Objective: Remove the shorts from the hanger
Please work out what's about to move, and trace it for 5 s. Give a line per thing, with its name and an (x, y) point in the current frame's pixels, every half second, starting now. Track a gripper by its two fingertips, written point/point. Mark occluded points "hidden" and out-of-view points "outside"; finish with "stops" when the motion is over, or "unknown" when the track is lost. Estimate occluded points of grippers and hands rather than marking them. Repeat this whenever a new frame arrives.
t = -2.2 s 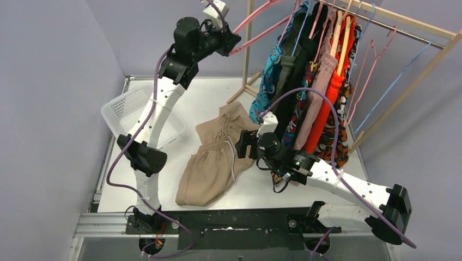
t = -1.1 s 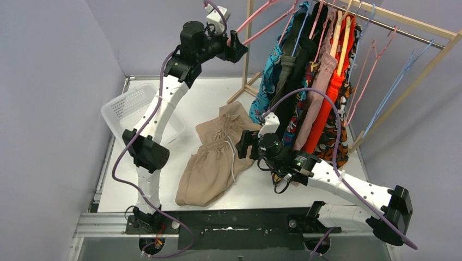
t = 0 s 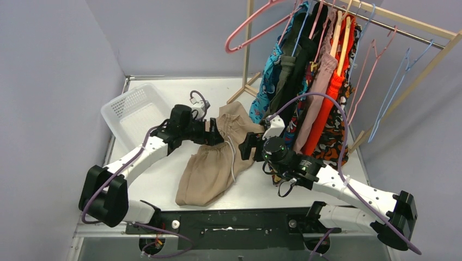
tan drawstring shorts: (216, 155) (216, 156) (213, 151) (210, 148) (212, 156) (213, 156) (209, 147) (190, 123) (160, 83) (147, 84) (137, 100)
robot's left gripper: (210, 137)/(222, 140) (212, 138)/(225, 142) (216, 148)/(217, 148) (208, 120)/(208, 120) (216, 158)/(220, 160) (219, 162)/(232, 169) (215, 161)/(216, 162) (170, 87)/(171, 87) (128, 31)/(129, 31) (104, 36)/(105, 36) (105, 51)/(106, 51)
robot's right gripper: (241, 146)/(258, 144) (241, 145)/(259, 144) (243, 146)/(262, 146) (248, 143)/(268, 146) (254, 143)/(273, 147) stops

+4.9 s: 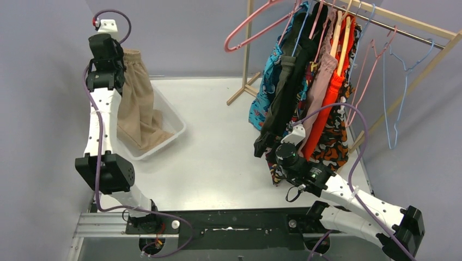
thick pink plastic hanger: (264, 21) (264, 21) (264, 21) (264, 21) (264, 21) (264, 21) (264, 21) (264, 21) (264, 21) (253, 22) (233, 24)
tan drawstring shorts: (139, 105) (137, 97) (144, 117) (151, 117) (166, 114) (173, 113) (173, 113) (173, 113) (172, 113) (171, 113) (168, 113)
white plastic basket: (143, 120) (143, 120) (143, 120) (149, 119) (166, 116) (173, 115) (173, 115) (173, 115) (173, 115) (173, 115) (169, 115)
wooden clothes rack with garments: (325, 72) (325, 72) (325, 72) (325, 72) (325, 72) (325, 72) (325, 72) (325, 72) (325, 72) (318, 71) (304, 67)
blue shark-print shorts: (274, 79) (274, 79) (274, 79) (274, 79) (274, 79) (274, 79) (274, 79) (274, 79) (274, 79) (267, 80) (255, 81)
thin pink wire hanger: (292, 25) (292, 25) (292, 25) (292, 25) (292, 25) (292, 25) (292, 25) (292, 25) (292, 25) (282, 24) (264, 22)
robot's left gripper: (108, 58)/(109, 58) (109, 67)/(110, 67) (123, 99)/(123, 99) (149, 113)/(149, 113) (167, 107)/(172, 107) (158, 83)/(173, 82) (212, 91)/(225, 93) (225, 96)/(233, 98) (229, 100)/(232, 101) (226, 102)/(228, 103) (208, 110)/(211, 110)

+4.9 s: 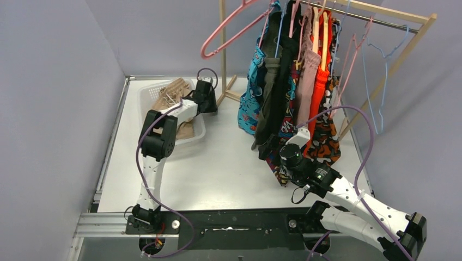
thick pink plastic hanger: (238, 24) (221, 25) (225, 29) (223, 31) (229, 30) (226, 31) stops
tan drawstring shorts: (171, 113) (160, 114) (155, 115) stops
white plastic basket: (172, 115) (160, 116) (155, 117) stops
wooden clothes rack with garments: (308, 68) (292, 63) (287, 60) stops
blue shark-print shorts: (258, 81) (246, 79) (246, 80) (247, 80) (247, 80) (247, 80) (247, 80) (247, 80) (246, 79) stops
thin pink wire hanger: (268, 23) (252, 20) (253, 21) (253, 22) (253, 22) (253, 22) (253, 22) (253, 22) (252, 21) (252, 18) (256, 14)
robot's left gripper: (212, 109)/(214, 108) (202, 112)/(204, 111) (205, 121)/(210, 117) (201, 114)/(210, 110) (175, 109)/(189, 105) (167, 123)/(183, 121) (162, 126)/(179, 124) (161, 129)/(178, 127) stops
robot's right gripper: (261, 147)/(280, 153) (263, 148)/(282, 154) (274, 150)/(293, 159) (264, 131)/(284, 134) (261, 71)/(286, 75) (262, 56)/(278, 59) (259, 54)/(281, 57) (260, 51)/(277, 52) (251, 54)/(265, 55) (250, 44)/(263, 45) (257, 38)/(257, 38)

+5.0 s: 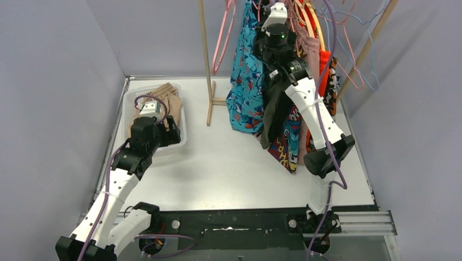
blue shark-print shorts: (246, 76) (244, 74) (248, 76) (255, 115) (255, 140) (254, 153) (251, 158) (251, 161) stops
thin pink wire hanger: (256, 14) (244, 13) (260, 20) (268, 78) (260, 121) (245, 122) (242, 123) (235, 134) (231, 140) (231, 142) (234, 143)
robot's left gripper: (161, 132)/(178, 130) (161, 132)/(178, 130) (161, 132)/(178, 130) (162, 133)/(179, 130) (167, 133)/(182, 130) (155, 122)/(171, 118) (165, 117)/(180, 117) (205, 130)/(216, 134) (207, 137)/(218, 137) (213, 139)/(213, 139) (199, 138)/(199, 138)
robot's right gripper: (257, 39)/(257, 39) (244, 32)/(244, 32) (259, 40)/(259, 40) (272, 102)/(272, 102) (269, 146)/(269, 145) (263, 142)/(263, 142) (264, 139)/(264, 139) (258, 149)/(258, 149) (255, 156)/(255, 155) (255, 156)/(255, 155) (260, 159)/(261, 159)

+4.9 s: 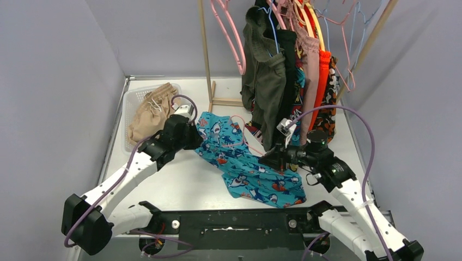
blue shark-print shorts: (253, 162) (253, 167) (252, 166) (249, 165) (248, 164) (248, 164) (247, 164) (243, 163) (240, 161) (235, 158) (236, 158)
thin pink wire hanger: (234, 143) (235, 141) (240, 130) (225, 128) (217, 127) (207, 128) (197, 129) (179, 123) (160, 116) (161, 119) (175, 121)
robot's left gripper: (201, 139)/(201, 139) (188, 141)/(188, 141) (202, 142)/(207, 141) (219, 142)/(223, 141) (225, 138)/(229, 136) (227, 136)/(228, 135) (211, 125)/(211, 125) (199, 117)/(199, 117) (179, 113)/(179, 113) (178, 116)/(178, 116) (189, 119)/(189, 119)
robot's right gripper: (260, 159)/(260, 159) (264, 158)/(265, 157) (259, 147)/(260, 147) (240, 146)/(240, 146) (232, 145)/(232, 145) (228, 149)/(229, 149) (237, 150)/(242, 148) (235, 170)/(244, 164) (224, 147)/(224, 147) (236, 149)/(236, 149) (235, 149)/(246, 145)

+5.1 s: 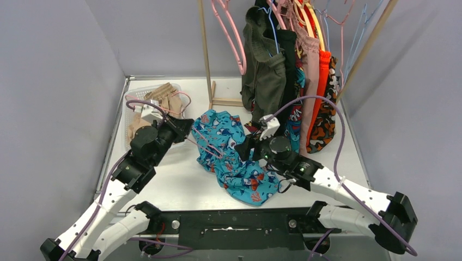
thin pink wire hanger: (178, 122) (193, 129) (195, 129) (193, 128) (192, 128) (202, 125) (231, 117) (247, 106) (249, 85) (251, 64) (253, 49)
robot's left gripper: (192, 119)/(192, 119) (207, 125)/(207, 125) (209, 125)/(209, 125) (205, 125)/(205, 125) (204, 125)/(204, 125) (205, 127)/(208, 121) (208, 128)/(213, 122) (207, 128)/(212, 122) (207, 129)/(212, 123) (208, 133)/(215, 128) (207, 148)/(217, 146)
robot's right gripper: (237, 146)/(249, 142) (246, 153)/(258, 147) (236, 158)/(245, 150) (245, 149)/(256, 141) (234, 153)/(238, 149) (239, 152)/(239, 152) (259, 144)/(260, 143) (269, 134)/(269, 134) (273, 109)/(274, 109) (277, 74)/(277, 73) (269, 70)/(270, 70)

